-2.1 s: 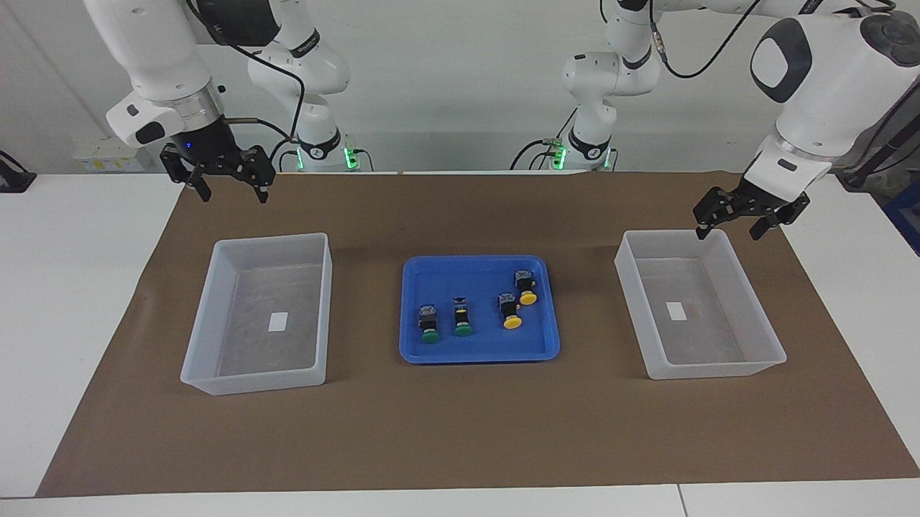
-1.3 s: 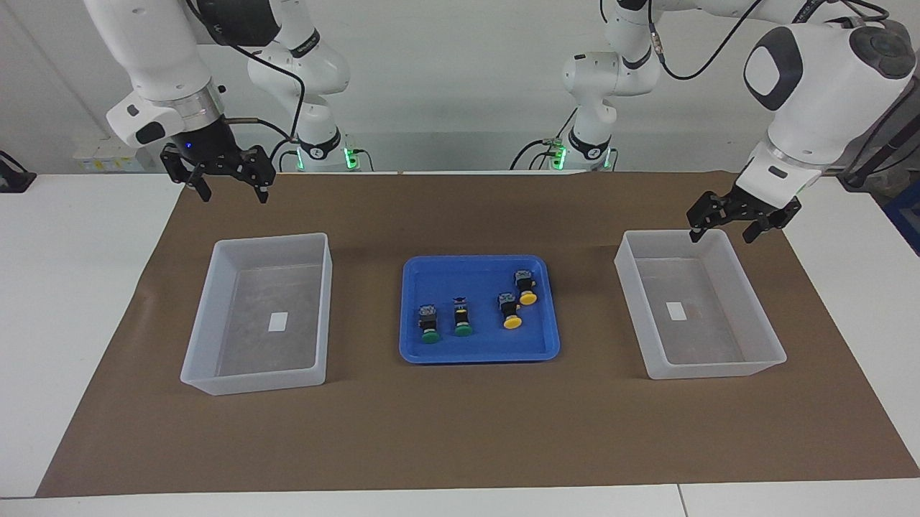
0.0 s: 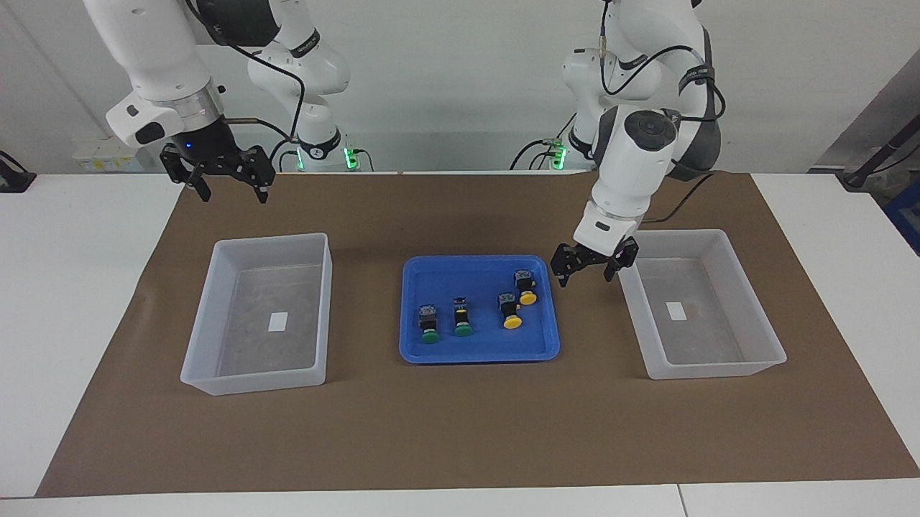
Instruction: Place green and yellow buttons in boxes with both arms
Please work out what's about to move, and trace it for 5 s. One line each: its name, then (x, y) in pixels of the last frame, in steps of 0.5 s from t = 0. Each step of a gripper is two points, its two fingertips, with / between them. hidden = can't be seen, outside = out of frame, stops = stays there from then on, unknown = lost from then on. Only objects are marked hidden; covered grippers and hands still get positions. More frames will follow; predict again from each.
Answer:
green push button: (428, 325) (428, 325) (428, 325) (428, 325) (428, 325) (428, 325) (428, 325) (428, 325) (429, 324) (426, 322) (372, 315)
yellow push button: (526, 287) (526, 287) (526, 287) (526, 287) (526, 287) (526, 287) (526, 287) (526, 288) (538, 293) (572, 302) (666, 308)
robot's left gripper: (542, 291)/(581, 285) (518, 295)/(556, 290) (508, 293)/(544, 288) (506, 292)/(542, 287) (504, 292)/(535, 289) (509, 295)/(538, 295) (513, 300)/(538, 301) (517, 303)/(533, 303) (522, 306)/(538, 307) (563, 318)/(580, 317) (658, 322)/(675, 319)
robot's right gripper: (206, 197)/(258, 199) (215, 209)/(269, 210) (248, 241)/(300, 240) (297, 281)/(346, 276) (367, 298)/(412, 292) (392, 302)/(435, 296) (396, 313)/(437, 307) (410, 320)/(448, 311) (413, 324)/(445, 317) (420, 325)/(438, 322) (363, 312)/(384, 312)

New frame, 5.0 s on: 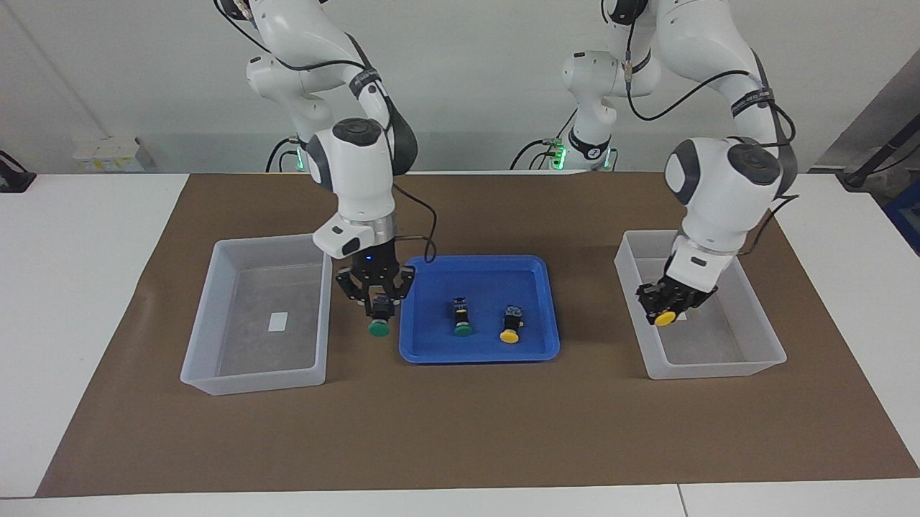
green push button: (379, 316) (295, 307) (268, 325) (262, 345) (265, 353) stops
yellow push button: (663, 309) (705, 305) (695, 313) (689, 319) (685, 329) stops
robot's left gripper: (649, 322)/(666, 320) (697, 317)/(715, 316) (687, 325)/(704, 324) (681, 331)/(697, 330) (680, 331)/(713, 331) (687, 315)/(724, 317) (619, 313)/(654, 313) (573, 318)/(606, 315) (534, 316)/(565, 313) (516, 327)/(546, 323) (506, 336)/(534, 333)
robot's right gripper: (371, 314)/(392, 313) (286, 302)/(308, 302) (247, 313)/(268, 313) (254, 342)/(274, 341) (253, 352)/(273, 351) (235, 351)/(280, 349) (243, 303)/(293, 300) (276, 284)/(326, 281) (359, 285)/(404, 280) (395, 289)/(438, 282) (410, 308)/(452, 299)

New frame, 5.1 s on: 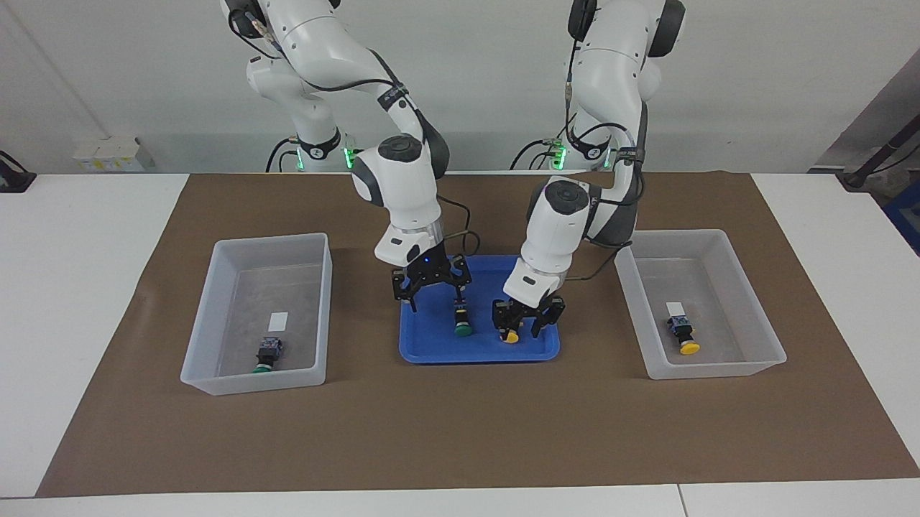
green push button: (461, 317) (461, 317) (457, 318) (427, 318) (359, 306) (297, 310) (249, 316) (241, 340) (246, 350) (251, 355) (259, 356)
yellow push button: (510, 325) (510, 325) (510, 325) (512, 325) (518, 327) (560, 331) (664, 335) (720, 327) (718, 317) (706, 312) (700, 323)
robot's left gripper: (505, 339)/(533, 336) (503, 342)/(529, 339) (496, 337)/(520, 336) (503, 339)/(518, 338) (505, 341)/(521, 339) (544, 347)/(560, 344) (660, 347)/(675, 343) (713, 339)/(730, 337) (706, 327)/(722, 327) (698, 318)/(715, 318) (700, 317)/(728, 317)
robot's right gripper: (416, 310)/(457, 300) (437, 317)/(476, 308) (449, 320)/(470, 315) (420, 323)/(435, 321) (353, 303)/(369, 304) (288, 308)/(305, 310) (238, 314)/(255, 313) (237, 339)/(253, 338) (239, 352)/(254, 351) (245, 357)/(261, 355) (229, 358)/(272, 354)

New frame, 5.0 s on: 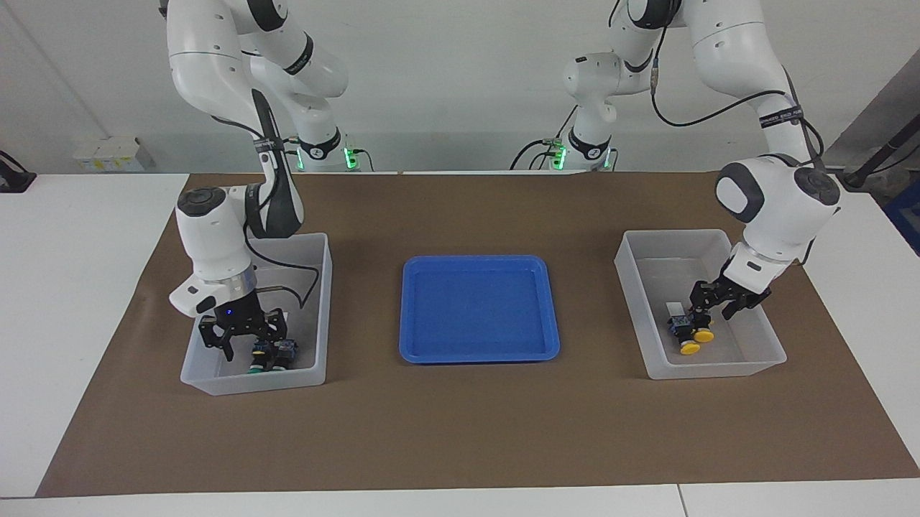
robot's left gripper: (699, 317)/(727, 317) (695, 307)/(724, 308) (680, 276)/(711, 277) (691, 236)/(731, 238) (690, 234)/(741, 236) (686, 234)/(738, 236) (689, 234)/(741, 237) (689, 235)/(740, 237) (685, 230)/(736, 232) stops
robot's right gripper: (231, 358)/(272, 354) (212, 327)/(262, 326) (213, 266)/(267, 268) (202, 246)/(258, 249) (213, 227)/(269, 230) (214, 206)/(269, 210) (207, 202)/(260, 205) (211, 201)/(264, 205) stops

